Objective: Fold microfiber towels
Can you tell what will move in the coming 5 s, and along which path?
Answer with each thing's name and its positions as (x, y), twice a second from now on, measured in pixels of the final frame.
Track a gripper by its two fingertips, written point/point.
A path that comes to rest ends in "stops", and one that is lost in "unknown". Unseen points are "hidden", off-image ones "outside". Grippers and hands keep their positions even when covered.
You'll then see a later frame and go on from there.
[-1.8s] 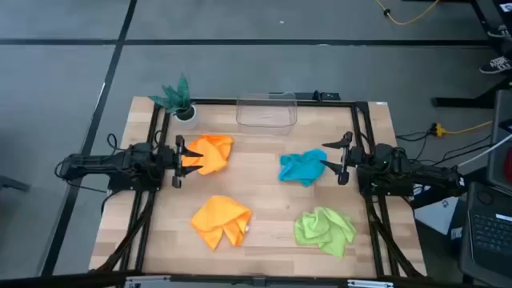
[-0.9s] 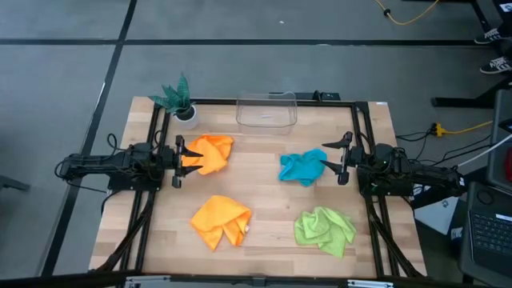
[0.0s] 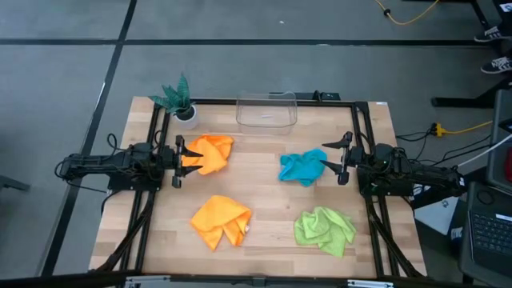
robot's left gripper: (204, 157)/(203, 166) (204, 157)/(203, 166) (204, 157)/(203, 166) (204, 157)/(203, 166) (204, 157)/(203, 166) (204, 157)/(203, 166) (203, 156)/(203, 165) (203, 155)/(203, 165) (199, 141)/(200, 149) (206, 142)/(205, 151) (230, 187)/(228, 197)
robot's right gripper: (320, 160)/(322, 145) (320, 160)/(322, 145) (320, 160)/(322, 145) (320, 160)/(322, 145) (320, 160)/(322, 145) (320, 160)/(322, 145) (321, 161)/(322, 146) (325, 165)/(322, 150) (304, 157)/(304, 142) (284, 161)/(286, 148) (271, 193)/(269, 179)

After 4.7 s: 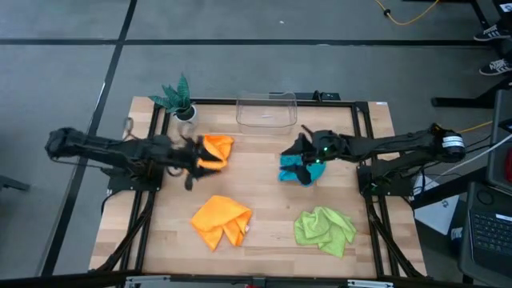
orange microfiber towel: (222, 219) (222, 219) (222, 219) (222, 219) (222, 219) (222, 219) (222, 219) (222, 219) (225, 214) (230, 211) (233, 208)
robot's left gripper: (224, 164)/(222, 173) (230, 194)/(228, 204) (230, 202)/(229, 212) (232, 202)/(232, 212) (233, 201)/(233, 211) (234, 201)/(234, 211) (234, 201)/(234, 211) (234, 201)/(234, 211) (234, 201)/(234, 211) (233, 194)/(235, 203) (233, 193)/(234, 203)
robot's right gripper: (279, 170)/(279, 157) (263, 204)/(261, 189) (250, 219)/(249, 204) (246, 213)/(246, 198) (246, 214)/(247, 202) (246, 213)/(247, 205) (244, 214)/(245, 206) (240, 210)/(240, 209) (237, 182)/(237, 182) (251, 180)/(251, 177) (268, 179)/(268, 170)

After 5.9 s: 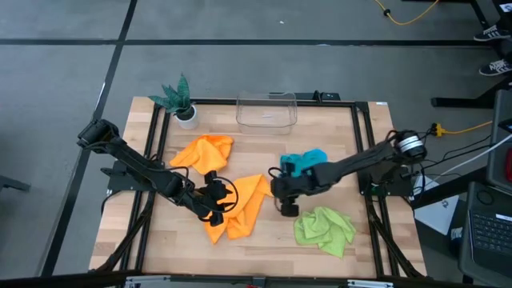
robot's right gripper: (273, 196)/(273, 187) (251, 215)/(251, 206) (234, 193)/(235, 184) (234, 176)/(236, 167) (237, 195)/(238, 186) (235, 197)/(236, 188) (234, 192)/(234, 190) (230, 185)/(230, 185) (238, 202)/(238, 202) (247, 209)/(247, 209) (242, 196)/(242, 196)

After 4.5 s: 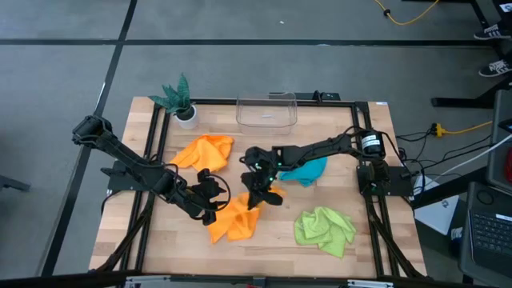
robot's left gripper: (226, 192)/(228, 202) (226, 192)/(228, 202) (226, 192)/(228, 202) (227, 193)/(228, 202) (229, 185)/(232, 194) (231, 184)/(232, 193) (226, 182)/(227, 191) (226, 182)/(225, 191) (228, 178)/(230, 187) (229, 181)/(230, 187) (230, 184)/(230, 184)
robot's right gripper: (247, 209)/(247, 209) (242, 196)/(242, 196) (235, 186)/(235, 183) (237, 183)/(238, 175) (293, 187)/(293, 178) (299, 199)/(299, 190) (296, 203)/(297, 195) (293, 202)/(293, 194) stops

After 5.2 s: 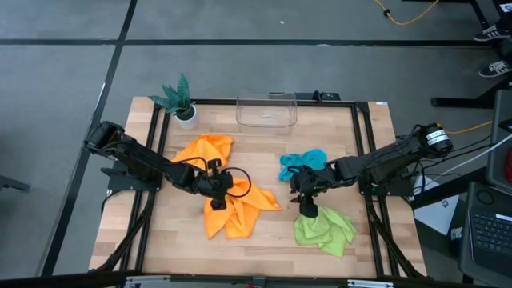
robot's right gripper: (291, 202)/(291, 194) (288, 203)/(288, 195) (282, 207)/(283, 199) (275, 206)/(278, 200) (275, 202)/(278, 195) (280, 214)/(280, 205) (278, 214)/(278, 206) (277, 213)/(277, 208) stops

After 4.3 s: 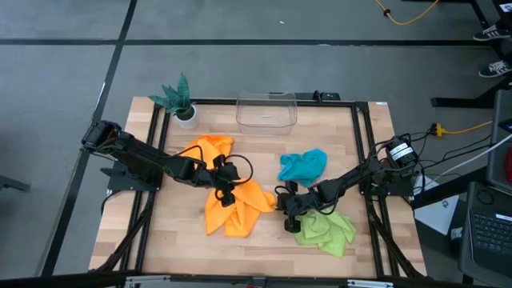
orange microfiber towel: (238, 205) (238, 205) (238, 205) (238, 205) (238, 204) (238, 203) (244, 199) (248, 200) (248, 215) (252, 219) (250, 206)
robot's left gripper: (240, 180)/(241, 183) (239, 182)/(240, 188) (238, 178)/(239, 184) (234, 176)/(236, 181) (240, 179)/(240, 179) (240, 178)/(240, 178) (236, 175)/(236, 175) (225, 185)/(225, 185) (206, 220)/(206, 220) (212, 199)/(212, 199) (217, 171)/(217, 171)
robot's right gripper: (277, 210)/(277, 209) (277, 209)/(277, 209) (276, 209)/(276, 209) (276, 209)/(276, 209) (276, 209)/(276, 209) (275, 205)/(275, 204) (280, 173)/(280, 173) (298, 173)/(298, 173) (301, 211)/(301, 211) (293, 179)/(293, 179) (268, 155)/(268, 155)

